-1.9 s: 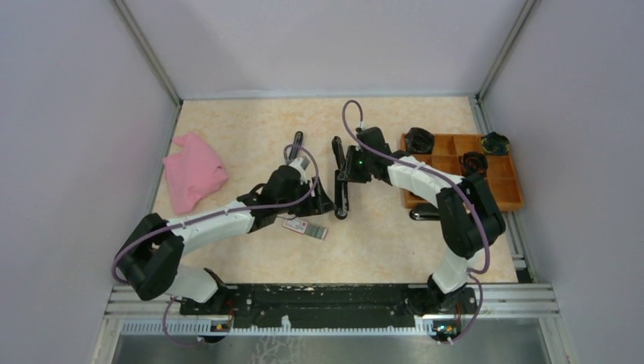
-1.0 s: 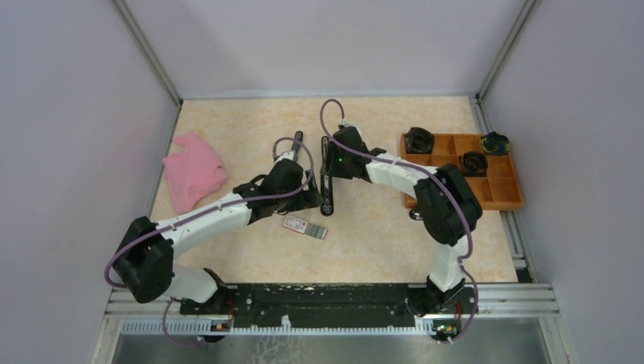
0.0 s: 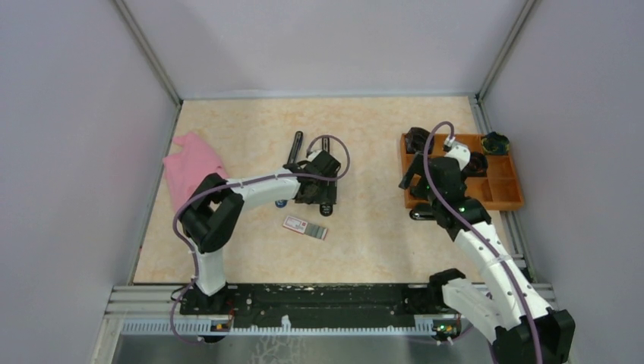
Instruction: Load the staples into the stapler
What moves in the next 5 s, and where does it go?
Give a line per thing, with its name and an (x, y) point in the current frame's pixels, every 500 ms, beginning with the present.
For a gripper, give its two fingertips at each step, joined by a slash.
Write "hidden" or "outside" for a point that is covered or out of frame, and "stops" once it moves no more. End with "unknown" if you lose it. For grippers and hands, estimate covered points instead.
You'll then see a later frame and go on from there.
black stapler: (430, 212) (430, 212) (430, 212) (430, 213) (432, 217) (434, 220) (425, 224) (405, 226) (368, 202) (355, 194) (349, 189)
robot's left gripper: (307, 200)/(330, 201) (293, 200)/(317, 200) (296, 191)/(322, 191) (299, 193)/(324, 194) (300, 193)/(325, 193) (298, 195)/(324, 195) (299, 195)/(324, 195) (308, 197)/(330, 197) (323, 210)/(340, 207) (331, 211)/(342, 207) (334, 211)/(343, 207)
robot's right gripper: (406, 175)/(435, 187) (417, 190)/(445, 206) (420, 199)/(443, 217) (420, 205)/(440, 222) (427, 212)/(442, 224) (426, 215)/(440, 226) (428, 222)/(435, 228) (404, 226)/(411, 232) (369, 204)/(376, 207) (357, 197)/(363, 201) (351, 193)/(357, 196)

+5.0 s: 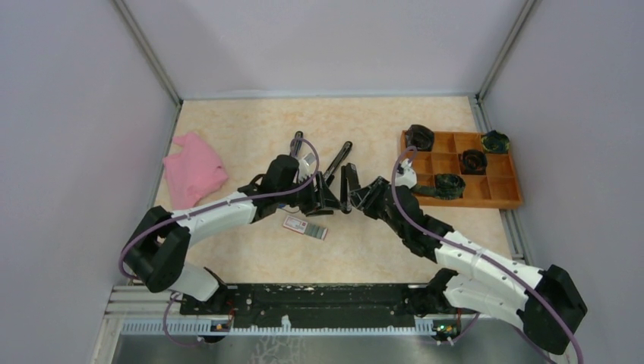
black stapler: (348, 189) (343, 188) (339, 190) (341, 184) (343, 176) (353, 189) stops
robot's left gripper: (334, 212)/(343, 207) (338, 210)/(343, 207) (340, 206)/(340, 206) (333, 204)/(333, 204) (331, 210)/(331, 210) (341, 228)/(341, 228) (344, 228)/(344, 228) (344, 226)/(344, 226) (348, 223)/(348, 223) stops
robot's right gripper: (351, 192)/(357, 196) (345, 193)/(352, 196) (340, 198)/(347, 200) (353, 182)/(359, 183) (369, 150)/(375, 152) (359, 145)/(364, 148) (356, 136)/(370, 142) (360, 141)/(377, 146) (352, 184)/(366, 189) (350, 185)/(358, 188) (348, 187)/(355, 190)

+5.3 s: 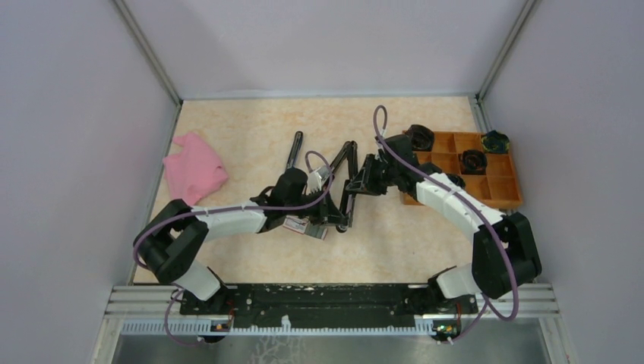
black stapler: (349, 187) (358, 189) (359, 186) (337, 179) (335, 178) (343, 180) stops
robot's left gripper: (348, 223)/(348, 223) (329, 211)/(343, 210) (274, 176)/(300, 175) (250, 178)/(278, 176) (247, 179)/(275, 176) (261, 190)/(287, 188) (290, 216)/(311, 216) (299, 226)/(311, 226) (309, 229)/(312, 230) stops
robot's right gripper: (349, 189)/(352, 191) (357, 189)/(361, 190) (361, 191)/(365, 192) (334, 181)/(338, 182) (333, 179)/(338, 180) (339, 182)/(349, 184) (345, 181)/(364, 183) (347, 204)/(362, 203) (345, 210)/(359, 209) stops

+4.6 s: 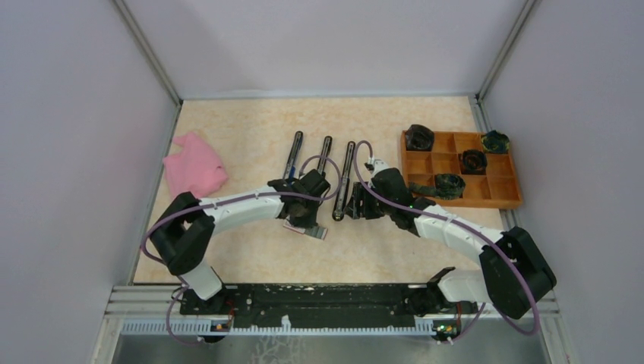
silver staple strip: (310, 229) (310, 229) (310, 229) (310, 229) (311, 213) (313, 196) (316, 184) stops
robot's left gripper: (310, 227)/(311, 227) (309, 228)/(310, 228) (310, 229)/(310, 229) (311, 225)/(311, 225) (311, 215)/(311, 215) (313, 191)/(313, 191) (316, 179)/(316, 179) (316, 179)/(316, 179) (318, 178)/(318, 178) (319, 178)/(319, 178) (314, 181)/(317, 180)
robot's right gripper: (345, 210)/(359, 209) (345, 210)/(359, 209) (345, 211)/(359, 209) (345, 211)/(359, 209) (341, 206)/(354, 202) (332, 202)/(342, 194) (324, 197)/(333, 185) (316, 190)/(326, 178) (318, 187)/(325, 179) (318, 184)/(322, 179) (321, 181)/(323, 180)

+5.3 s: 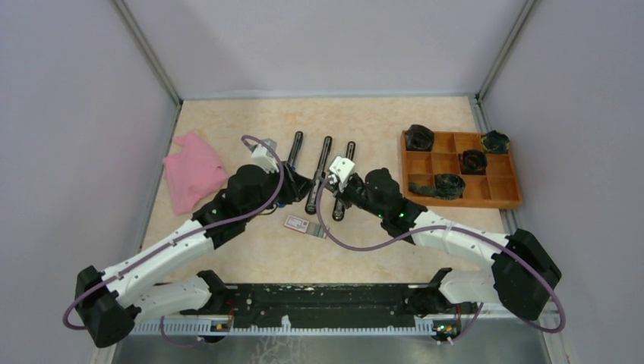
robot's left gripper: (304, 181)/(313, 181) (306, 179)/(316, 180) (309, 186)/(317, 187) (312, 186)/(317, 186) (314, 187)/(316, 187) (299, 185)/(302, 185) (288, 177)/(290, 177) (278, 180)/(281, 180) stops
robot's right gripper: (325, 184)/(326, 182) (320, 186)/(321, 184) (318, 187)/(319, 185) (318, 190)/(318, 188) (318, 191)/(318, 189) (323, 203)/(331, 183) (328, 206)/(343, 184) (337, 197)/(357, 178) stops

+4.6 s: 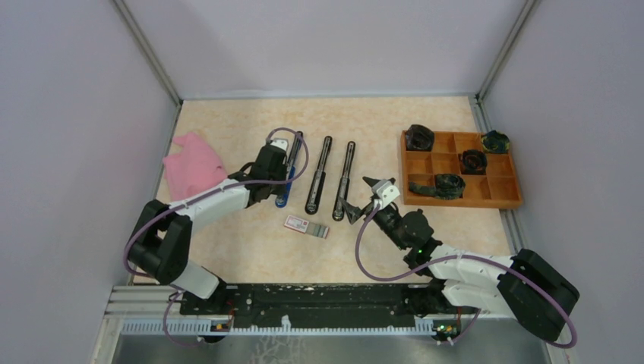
robot's left gripper: (279, 184)/(282, 184) (279, 181)/(282, 182) (279, 183)/(282, 183) (280, 183)/(282, 183) (276, 186)/(282, 187) (274, 184)/(287, 185) (288, 203)/(302, 203) (307, 221)/(316, 222) (313, 222)/(317, 222) (313, 225)/(317, 225) (314, 227)/(316, 227)
robot's right gripper: (339, 195)/(362, 177) (338, 197)/(360, 178) (337, 198)/(359, 179) (336, 200)/(358, 180) (336, 200)/(357, 180) (333, 199)/(354, 180) (334, 198)/(354, 184) (348, 206)/(370, 194) stops

